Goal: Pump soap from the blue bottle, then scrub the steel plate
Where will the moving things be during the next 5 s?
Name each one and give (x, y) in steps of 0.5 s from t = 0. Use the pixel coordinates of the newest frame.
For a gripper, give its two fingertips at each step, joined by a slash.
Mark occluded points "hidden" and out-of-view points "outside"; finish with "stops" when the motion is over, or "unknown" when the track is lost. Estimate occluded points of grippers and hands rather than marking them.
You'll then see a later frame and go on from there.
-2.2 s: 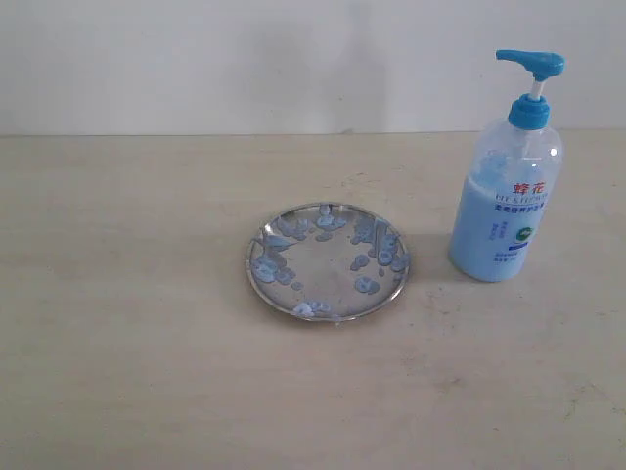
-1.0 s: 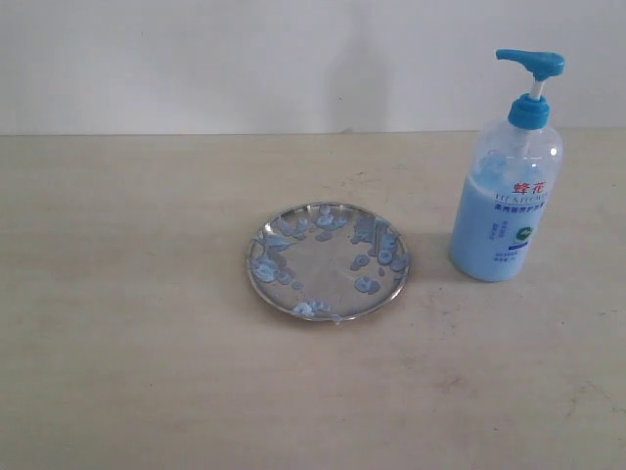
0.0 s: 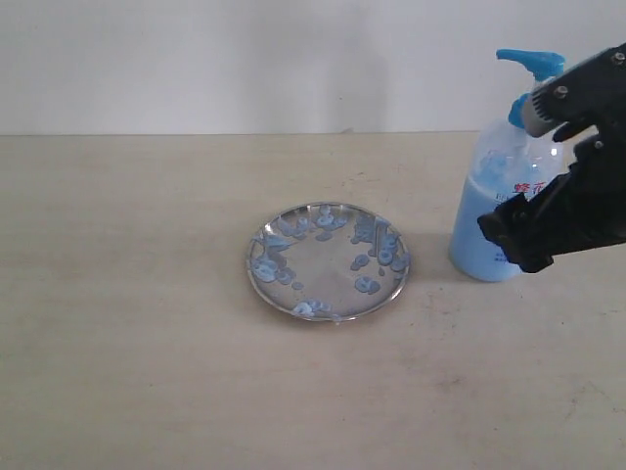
blue soap pump bottle: (507, 184) (507, 184) (507, 184) (507, 184) (508, 182) (496, 182) (476, 182) (455, 183) (442, 185) stops
robot's left gripper: outside outside outside outside outside outside outside outside outside outside (123, 42)/(125, 42)
robot's right gripper: (488, 216)/(573, 167) (543, 217)/outside (524, 218)/(620, 200) (540, 202)/outside (469, 185)/(560, 165) (461, 177)/(526, 162) (435, 189)/(494, 163) (411, 205)/(459, 163) (403, 214)/(445, 164) stops

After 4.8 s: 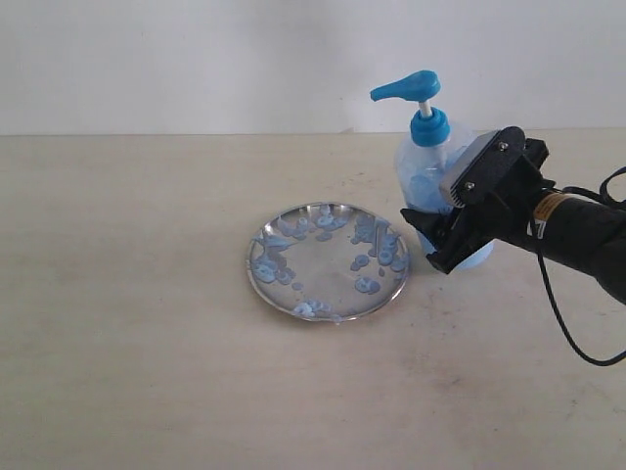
blue soap pump bottle: (442, 183) (442, 183) (442, 183) (443, 183) (446, 181) (450, 180) (452, 179) stops
robot's left gripper: outside (257, 22)/(258, 22) (427, 4)/(430, 6) (448, 76)/(450, 78) (424, 43)/(426, 44) (419, 53)/(421, 56) (426, 56)/(429, 59) (428, 70)/(430, 72) (417, 55)/(419, 58) (422, 39)/(425, 42) (426, 49)/(428, 51)
robot's right gripper: (405, 214)/(447, 164) (406, 214)/(448, 164) (406, 214)/(448, 164) (406, 214)/(449, 164) (409, 212)/(452, 163) (414, 207)/(460, 161) stops

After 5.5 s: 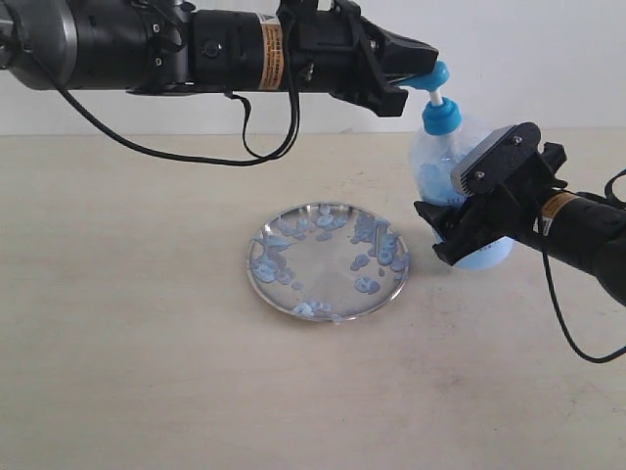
robot's left gripper: (437, 70)/(439, 72) (440, 89)/(443, 91) outside outside outside outside outside outside outside (8, 157)/(12, 157) (276, 295)/(279, 295)
robot's right gripper: (415, 206)/(462, 161) (417, 204)/(465, 160) (415, 202)/(465, 162) (398, 196)/(467, 161) (413, 116)/(496, 85) outside outside outside outside outside outside

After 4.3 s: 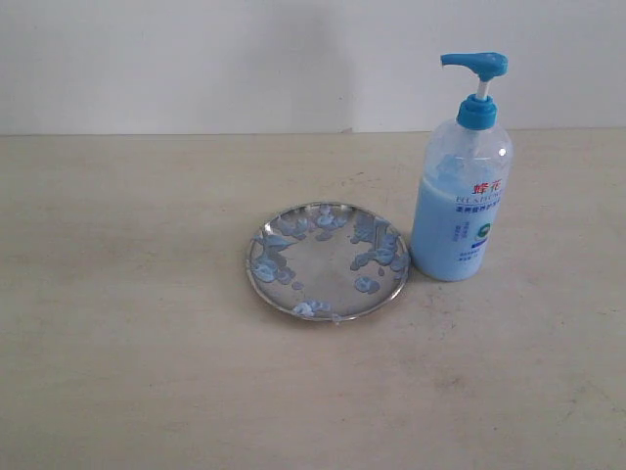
robot's left gripper: outside (268, 180)/(271, 179) (316, 192)/(319, 191) (265, 259)/(267, 259) (322, 187)/(325, 188) (333, 273)/(335, 275) (382, 242)/(384, 242) (298, 199)/(301, 199) outside outside outside

